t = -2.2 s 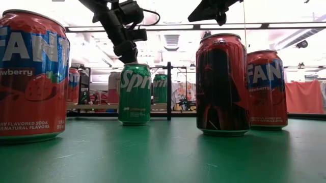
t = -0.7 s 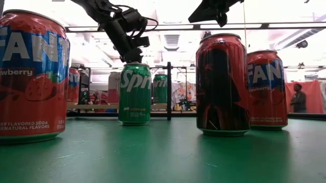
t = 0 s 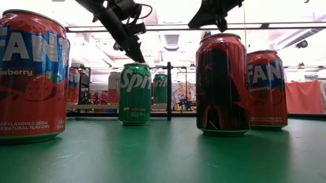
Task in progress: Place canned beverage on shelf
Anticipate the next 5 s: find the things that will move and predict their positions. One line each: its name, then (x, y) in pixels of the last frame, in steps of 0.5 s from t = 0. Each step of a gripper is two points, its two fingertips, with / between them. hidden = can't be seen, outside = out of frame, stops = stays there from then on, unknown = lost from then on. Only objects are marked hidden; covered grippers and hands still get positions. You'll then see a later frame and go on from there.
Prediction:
robot's left gripper: (142, 63)/(145, 64) (137, 43)/(141, 42) (127, 28)/(131, 25) (124, 26)/(128, 23) (125, 27)/(129, 23) (125, 27)/(129, 23) (125, 27)/(129, 23) (124, 27)/(129, 23) (127, 24)/(130, 19) (128, 28)/(132, 23) (136, 53)/(138, 52)
robot's right gripper: (187, 28)/(187, 28) (208, 78)/(209, 78) (212, 100)/(212, 100) (209, 112)/(209, 112) (203, 115)/(203, 115) (187, 123)/(187, 123) (209, 140)/(209, 140) (241, 127)/(241, 127) (199, 65)/(199, 65) (186, 45)/(188, 48) (184, 37)/(187, 42)

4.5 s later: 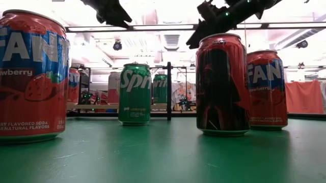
robot's left gripper: (128, 28)/(132, 23) (136, 53)/(138, 52) (141, 71)/(141, 71) (140, 73)/(140, 73) (141, 68)/(141, 68) (142, 57)/(142, 57) (142, 60)/(142, 60) (140, 64)/(140, 64) (142, 69)/(142, 69) (143, 70)/(143, 70) (143, 66)/(143, 66)
robot's right gripper: (186, 45)/(188, 48) (184, 37)/(187, 42) (186, 41)/(186, 41) (186, 41)/(186, 41) (187, 43)/(187, 43) (197, 54)/(197, 54) (197, 54)/(197, 54) (197, 55)/(197, 55) (200, 60)/(200, 60) stops

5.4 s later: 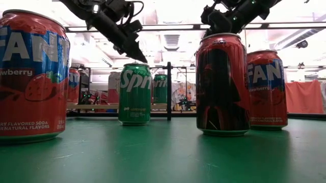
robot's left gripper: (146, 62)/(146, 62) (146, 66)/(146, 66) (145, 71)/(145, 71) (145, 70)/(145, 70) (139, 68)/(139, 68) (143, 72)/(143, 72) (142, 72)/(142, 72) (145, 65)/(145, 65) (144, 70)/(144, 70) (144, 72)/(144, 72) (143, 77)/(143, 77)

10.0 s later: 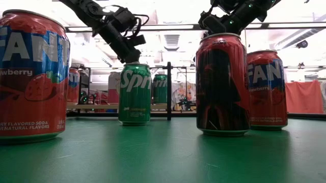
robot's left gripper: (143, 74)/(143, 74) (142, 73)/(142, 73) (142, 75)/(142, 75) (142, 75)/(142, 75) (146, 49)/(146, 49) (137, 33)/(137, 33) (136, 63)/(136, 63) (141, 73)/(141, 73) (143, 75)/(143, 75) (144, 78)/(144, 78) (144, 78)/(144, 78)
robot's right gripper: (193, 61)/(193, 61) (193, 61)/(193, 61) (193, 61)/(193, 61) (193, 61)/(193, 61) (193, 59)/(193, 59) (184, 35)/(184, 36) (180, 32)/(180, 32) (182, 36)/(182, 36) stops

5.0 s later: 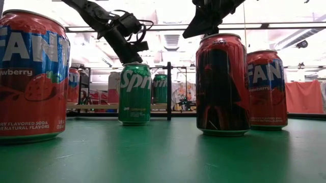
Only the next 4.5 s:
robot's left gripper: (144, 78)/(144, 78) (144, 59)/(144, 59) (140, 21)/(140, 21) (116, 8)/(116, 8) outside outside outside outside outside outside
robot's right gripper: (183, 37)/(183, 37) (183, 36)/(183, 36) (173, 16)/(173, 16) (159, 13)/(159, 13) (162, 1)/(162, 1) (213, 2)/(213, 2) (277, 10)/(278, 10) (264, 17)/(267, 21) (254, 22)/(270, 34) (264, 48)/(278, 52)

